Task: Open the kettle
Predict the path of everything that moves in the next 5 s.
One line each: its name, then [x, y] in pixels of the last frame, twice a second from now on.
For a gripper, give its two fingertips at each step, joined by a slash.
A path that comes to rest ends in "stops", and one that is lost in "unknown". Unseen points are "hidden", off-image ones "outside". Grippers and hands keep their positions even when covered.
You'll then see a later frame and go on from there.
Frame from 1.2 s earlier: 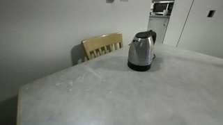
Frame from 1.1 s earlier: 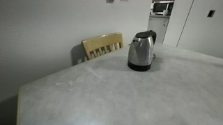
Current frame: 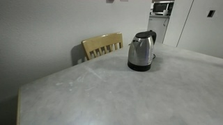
gripper: outside outside outside outside outside outside outside [166, 0]/outside [168, 9]/[158, 7] [167, 9]/[157, 7] [166, 12]/[156, 12]

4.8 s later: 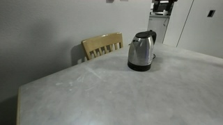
gripper: [167, 11]/[156, 10] [164, 14]/[156, 13] [155, 16]/[152, 16] [150, 25]/[149, 25] [149, 29]/[149, 29] [152, 29]/[151, 29] [152, 31]/[151, 31] [149, 32]/[149, 32] [150, 31]/[150, 31] [148, 26]/[148, 27] [151, 13]/[149, 13]

